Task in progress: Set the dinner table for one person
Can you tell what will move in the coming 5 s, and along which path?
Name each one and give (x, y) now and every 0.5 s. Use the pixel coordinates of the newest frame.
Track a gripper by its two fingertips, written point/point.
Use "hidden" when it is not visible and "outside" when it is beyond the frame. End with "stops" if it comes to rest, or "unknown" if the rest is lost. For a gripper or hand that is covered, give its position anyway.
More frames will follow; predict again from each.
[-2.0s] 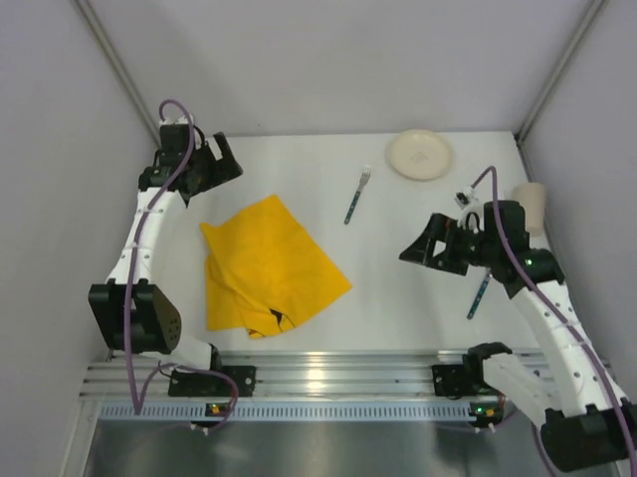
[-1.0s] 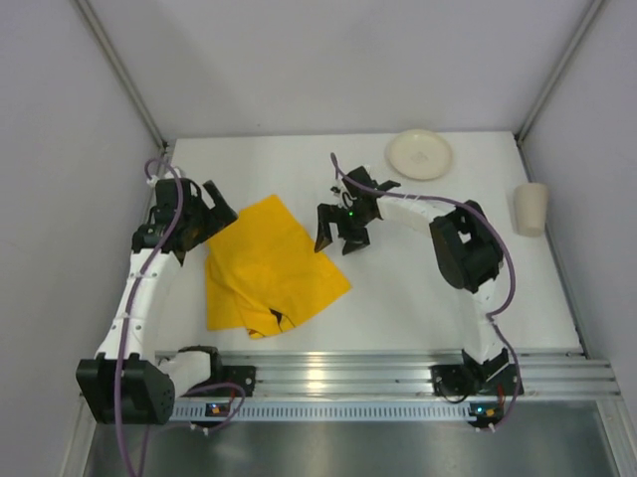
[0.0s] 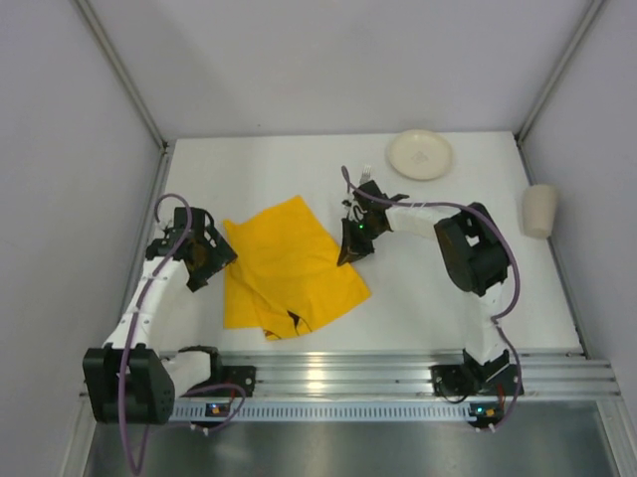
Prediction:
yellow cloth placemat: (287, 269) (303, 268) (310, 267) (309, 280) (307, 293) (307, 294) (308, 291) stops
robot's left gripper: (206, 282)/(231, 262) (235, 304)/(255, 292) (257, 281)/(257, 281) (203, 279)/(203, 279) (179, 300)/(204, 274) (217, 270)/(242, 254) (234, 254)/(256, 247) (243, 242)/(270, 239) (242, 220)/(267, 220) (253, 239)/(268, 239) (270, 235)/(270, 235)
robot's right gripper: (340, 264)/(340, 264) (357, 267)/(357, 267) (361, 269)/(361, 269) (377, 272)/(377, 272) (395, 299)/(399, 299) (380, 270)/(414, 270) (356, 249)/(386, 251) (346, 238)/(375, 241) (347, 239)/(376, 241) (349, 240)/(378, 242) (365, 246)/(367, 246)

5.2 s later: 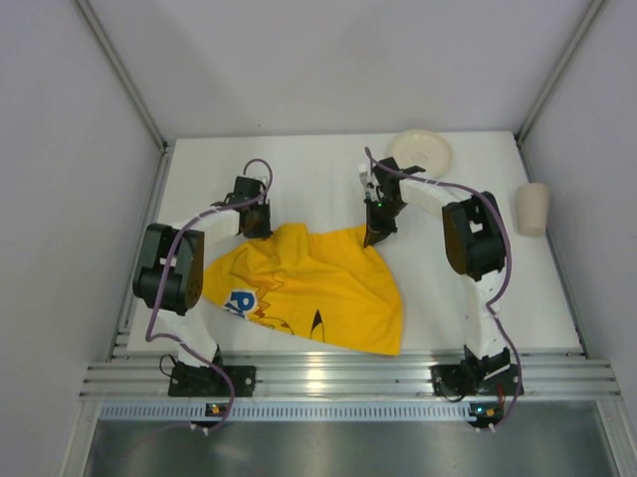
yellow cloth placemat: (312, 286) (296, 288) (288, 281) (284, 271) stops
green-handled fork: (366, 195) (368, 195) (369, 194) (372, 192) (381, 191) (381, 190) (385, 187) (376, 189) (359, 195) (359, 191) (352, 192)
robot's left gripper: (267, 235)/(267, 235) (205, 242)/(205, 242) (181, 249)/(181, 249) (185, 230)/(194, 225) (170, 241)/(198, 221) (188, 259)/(216, 240) (207, 254)/(235, 237) (289, 196)/(309, 183) (352, 189)/(368, 181) (349, 196)/(365, 191) (348, 195)/(362, 191)
robot's right gripper: (366, 247)/(366, 247) (372, 248)/(373, 248) (370, 228)/(370, 228) (373, 225)/(379, 226) (367, 193)/(396, 195) (379, 199)/(401, 198) (393, 199)/(394, 199) (373, 192)/(374, 192) (359, 209)/(359, 210) stops

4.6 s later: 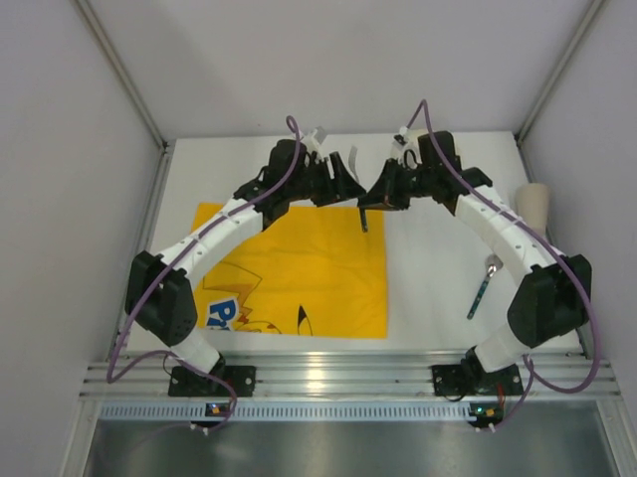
yellow cloth placemat: (284, 270) (284, 270) (284, 270) (284, 270) (284, 270) (293, 269) (309, 265) (318, 268) stops
green-handled fork: (359, 190) (349, 193) (338, 197) (281, 230) (238, 245) (229, 248) (225, 261) (239, 274) (251, 282) (258, 285) (258, 285)
robot's left gripper: (348, 196)/(364, 191) (346, 193)/(359, 189) (355, 188)/(357, 188) (277, 230)/(278, 230) (245, 245)/(247, 245) (230, 235)/(233, 235) (231, 257)/(233, 257) (249, 267)/(251, 267) (235, 265)/(265, 259) (230, 233)/(261, 228) (243, 242)/(272, 237)
robot's right gripper: (359, 205)/(360, 206) (350, 210)/(351, 210) (340, 214)/(341, 214) (357, 250)/(375, 254) (367, 266)/(367, 266) (366, 266)/(366, 266) (393, 254)/(393, 254) (403, 260)/(403, 260) (411, 262)/(411, 262) (452, 242)/(482, 260) (489, 264)/(519, 287)

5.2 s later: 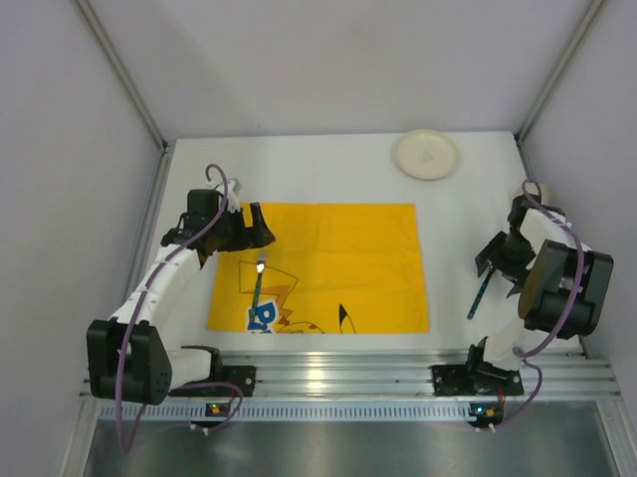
green-handled spoon: (484, 286) (486, 284) (414, 248) (397, 272) stops
cream round plate: (426, 154) (426, 154) (426, 154) (426, 154) (426, 154) (426, 154) (416, 154) (396, 172) (341, 219) (331, 285) (330, 285)
robot's left gripper: (245, 242)/(274, 238) (247, 243)/(275, 239) (244, 237)/(273, 231) (236, 234)/(266, 226) (234, 244)/(264, 236) (233, 245)/(263, 236) (226, 251)/(258, 243) (251, 236)/(280, 227) (255, 205)/(285, 197) (239, 202)/(271, 194) (238, 211)/(270, 203)
robot's right gripper: (481, 276)/(507, 295) (486, 287)/(487, 287) (415, 247)/(416, 247) (394, 273)/(395, 273) (385, 238)/(416, 240) (428, 174)/(450, 188) (433, 176)/(436, 178) (420, 183)/(421, 184) (373, 233)/(373, 233) (365, 279)/(366, 279) (350, 280)/(378, 278)

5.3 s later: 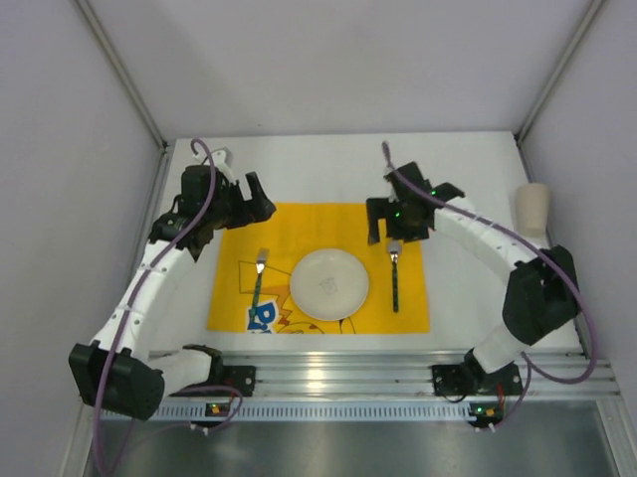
beige cup: (532, 209) (532, 209) (530, 209) (520, 208) (491, 210) (386, 224) (375, 227) (370, 231) (370, 238) (382, 262) (397, 302)
robot's left gripper: (242, 214)/(273, 207) (259, 219)/(288, 212) (270, 225)/(296, 217) (270, 234)/(296, 226) (279, 213)/(303, 206) (312, 181)/(326, 163) (352, 204)/(365, 188) (351, 209)/(356, 202) (355, 206)/(355, 206) (341, 226)/(341, 226) (341, 237)/(341, 237)
robot's right gripper: (372, 242)/(405, 240) (502, 187)/(535, 203) (519, 207)/(552, 221) (516, 217)/(537, 226) (458, 201)/(480, 210) (370, 242)/(390, 240) (359, 251)/(380, 248) (359, 247)/(380, 243) (358, 256)/(379, 251) (362, 243)/(386, 234) (380, 227)/(416, 218)

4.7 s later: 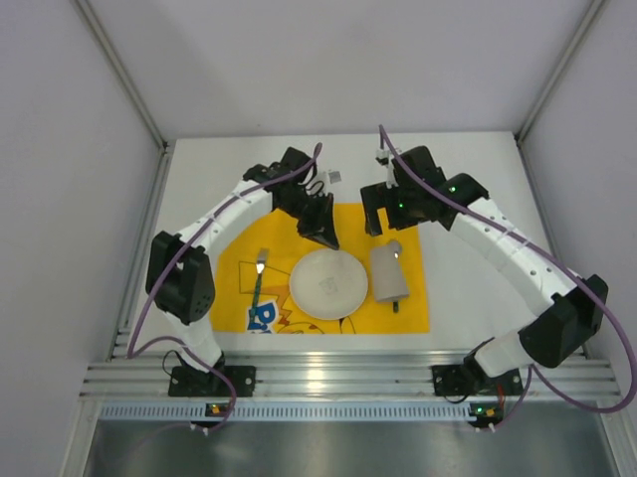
green-handled spoon: (394, 275) (407, 275) stops
beige cup: (388, 273) (404, 328) (400, 368) (401, 363) (402, 344) (397, 341) (407, 331) (407, 264) (398, 206) stops
robot's left gripper: (338, 246)/(338, 246) (342, 226)/(342, 226) (337, 233)/(337, 233) (337, 234)/(337, 234) (334, 246)/(334, 246) (331, 249)/(331, 249) (331, 249)/(331, 249) (315, 229)/(316, 229) (257, 208)/(280, 206) (250, 213)/(276, 211) (254, 212)/(284, 210)
robot's right gripper: (368, 229)/(402, 219) (389, 237)/(426, 229) (415, 307)/(449, 317) (405, 351)/(434, 362) (410, 332)/(448, 342) (391, 327)/(422, 335) (394, 317)/(394, 317) (405, 220)/(406, 220) (385, 191)/(386, 191) (388, 193)/(389, 193) (376, 191)/(405, 192)

